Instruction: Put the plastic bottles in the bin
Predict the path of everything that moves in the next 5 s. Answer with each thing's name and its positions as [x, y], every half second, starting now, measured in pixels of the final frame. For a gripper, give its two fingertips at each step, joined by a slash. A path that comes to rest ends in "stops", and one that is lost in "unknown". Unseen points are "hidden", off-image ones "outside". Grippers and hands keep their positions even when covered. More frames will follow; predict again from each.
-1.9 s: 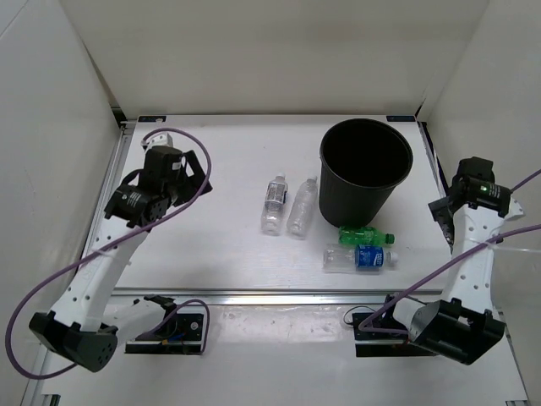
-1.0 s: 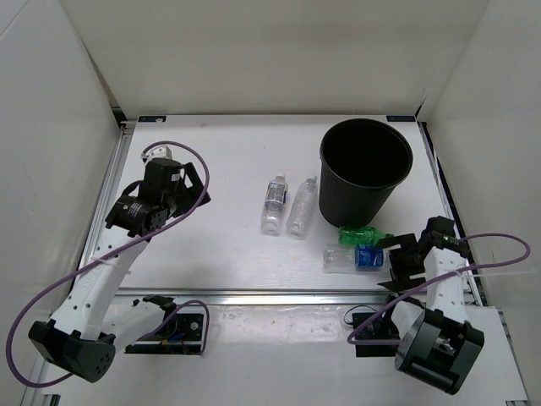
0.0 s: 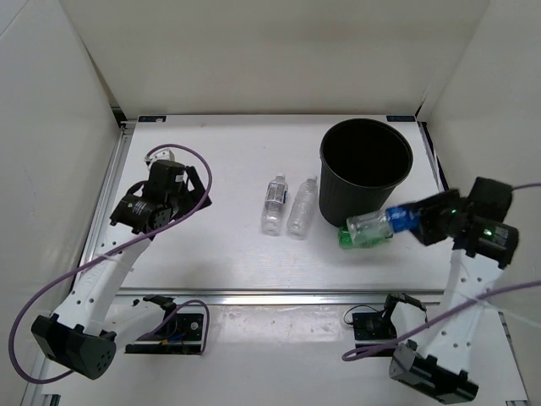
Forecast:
clear bottle with blue label: [387, 222] [407, 157] [355, 173] [342, 176] stops
green plastic bottle: [364, 236] [364, 236] [364, 236] [364, 236] [364, 236] [364, 237] [367, 239] [380, 216] [391, 164] [375, 177] [362, 193]
left gripper: [211, 203]/[194, 167] [219, 202]/[203, 165] [220, 199]/[204, 161] [219, 199]/[204, 161] [220, 200]/[205, 162] [219, 201]/[207, 163] [218, 201]/[207, 164] [217, 202]/[205, 165] [218, 204]/[205, 167] [247, 188]/[238, 152] [275, 180]/[271, 145]
right gripper: [401, 206]/[412, 230] [421, 137]/[433, 159] [436, 139]/[456, 179] [394, 216]/[397, 251] [384, 216]/[388, 247] [381, 223]/[385, 240] [386, 224]/[390, 237] [402, 199]/[407, 212] [417, 143]/[422, 157] [393, 145]/[409, 167] [372, 151]/[396, 180]

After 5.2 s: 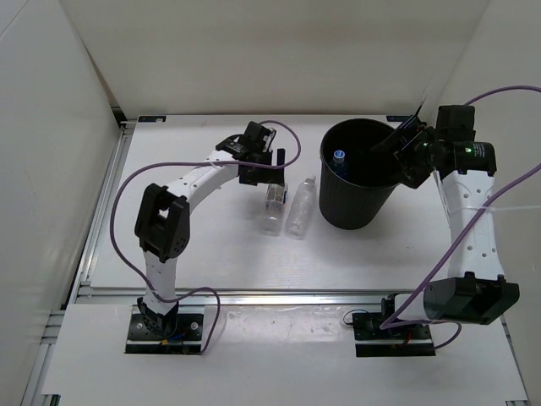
clear bottle with printed label: [274, 205] [271, 199] [265, 183] [321, 125] [351, 115] [358, 146] [365, 178] [366, 181] stops
clear unlabeled bottle: [302, 207] [302, 207] [302, 207] [302, 207] [302, 207] [302, 207] [302, 207] [296, 208] [289, 208] [267, 142] [344, 131]
left gripper: [281, 184]/[281, 150] [278, 188]/[283, 162] [257, 176]/[273, 175] [324, 127]/[319, 113] [342, 120]/[329, 97] [316, 151]/[307, 123] [289, 181]/[284, 149] [289, 191]/[282, 160] [292, 198]/[282, 169] [273, 137]/[255, 117] [339, 119]/[317, 89]
right gripper: [372, 150]/[395, 178] [372, 149]/[395, 178] [374, 151]/[396, 178] [394, 139]/[413, 169] [403, 135]/[421, 165] [402, 137]/[420, 167] [402, 139]/[419, 168] [402, 138]/[419, 168] [403, 137]/[419, 168] [402, 147]/[420, 177] [405, 151]/[424, 180]

